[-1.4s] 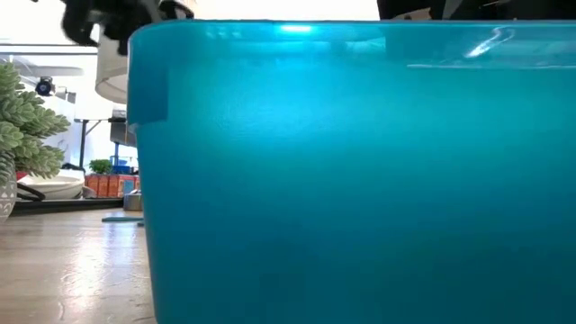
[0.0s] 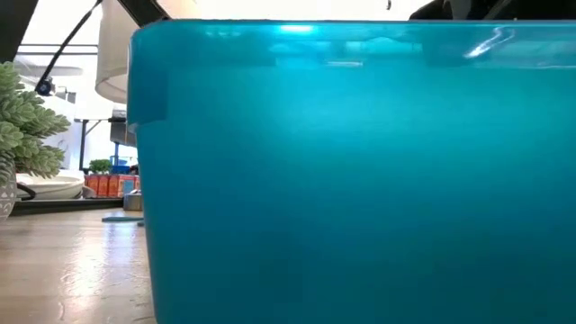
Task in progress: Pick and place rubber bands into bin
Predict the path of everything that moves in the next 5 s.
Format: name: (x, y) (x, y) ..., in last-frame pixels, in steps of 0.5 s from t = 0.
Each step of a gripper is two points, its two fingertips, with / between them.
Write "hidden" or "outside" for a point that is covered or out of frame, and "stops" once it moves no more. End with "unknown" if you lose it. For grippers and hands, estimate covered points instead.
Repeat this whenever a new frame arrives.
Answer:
dark rubber band: hidden hidden hidden hidden hidden hidden hidden hidden hidden (354, 14) (397, 70)

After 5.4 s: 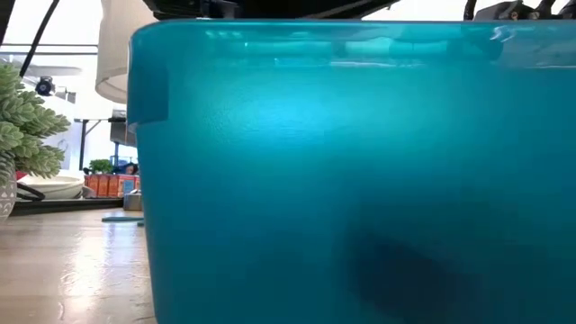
dark rubber band: (407, 277) (385, 285) (362, 292) (349, 297) stops

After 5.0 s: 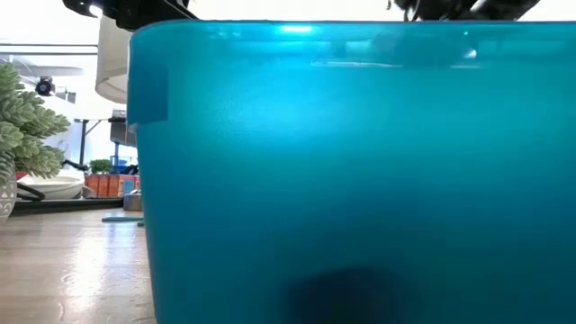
yellow rubber band: hidden hidden hidden (407, 19) (393, 16) (402, 16) (417, 16) (432, 16) (448, 16) (407, 22) hidden
right gripper: outside outside outside outside outside outside outside outside outside (399, 15)/(420, 10) (383, 25)/(430, 16)

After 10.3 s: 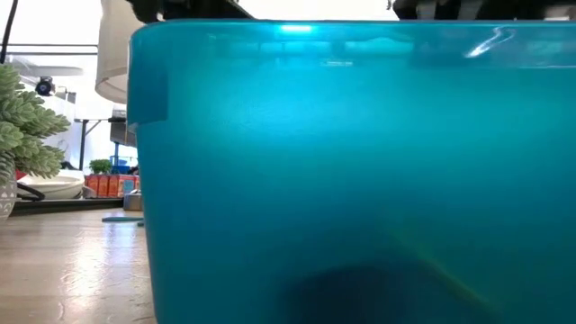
tan rubber band: hidden (271, 16) (301, 19) (332, 22) (363, 25) hidden hidden hidden hidden hidden hidden
left gripper: outside outside outside outside (367, 11)/(353, 13) (368, 16)/(338, 21) (369, 22)/(324, 29) outside outside outside outside

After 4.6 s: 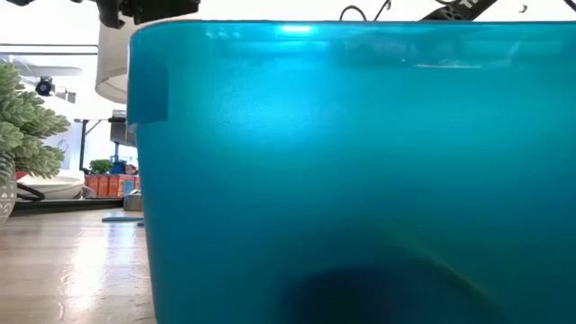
dark rubber band: (349, 297) (348, 297) (348, 297) (355, 300) (362, 302) stops
yellow rubber band: (437, 265) (436, 265) (438, 265) (448, 266) (459, 268) stops

